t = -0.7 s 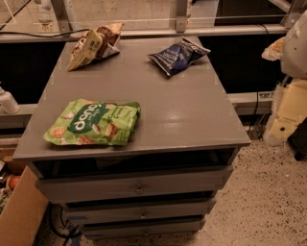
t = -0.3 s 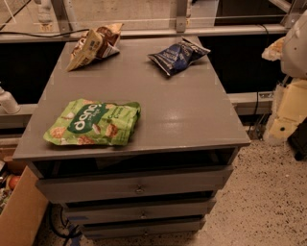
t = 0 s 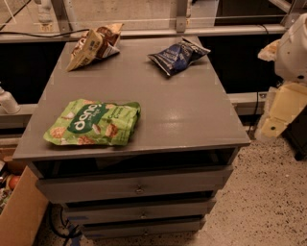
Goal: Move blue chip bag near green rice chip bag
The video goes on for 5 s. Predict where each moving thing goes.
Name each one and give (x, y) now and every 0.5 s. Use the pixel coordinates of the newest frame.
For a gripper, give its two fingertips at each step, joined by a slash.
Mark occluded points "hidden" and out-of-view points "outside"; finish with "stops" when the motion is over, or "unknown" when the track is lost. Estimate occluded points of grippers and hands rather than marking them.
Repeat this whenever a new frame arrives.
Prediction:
blue chip bag: (178, 57) (178, 57) (178, 57) (178, 57) (178, 57) (178, 57) (178, 57) (175, 57) (165, 58) (164, 58) (167, 61)
robot gripper: (261, 138)/(259, 56) (233, 117)/(244, 50) (218, 102)/(235, 45) (210, 91)/(230, 41) (201, 79)/(224, 37) (192, 75)/(214, 39) (182, 71)/(204, 42) (173, 69)/(193, 45) (175, 65)/(186, 52) (183, 59)/(185, 55) (187, 56)/(189, 53)

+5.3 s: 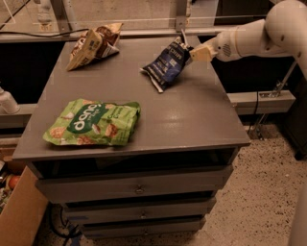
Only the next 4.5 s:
blue chip bag: (168, 64) (167, 75) (166, 85) (165, 98) (160, 108) (157, 112) (158, 114) stops
green rice chip bag: (94, 123) (94, 123) (94, 123) (93, 123) (91, 124) (88, 125) stops
robot gripper: (188, 55)/(190, 51) (189, 62)/(190, 57) (189, 69)/(191, 63) (186, 81)/(188, 75) (182, 92)/(184, 85) (179, 96)/(181, 88) (180, 99)/(180, 87) (185, 104)/(185, 80) (197, 108)/(199, 65) (210, 95)/(223, 51)

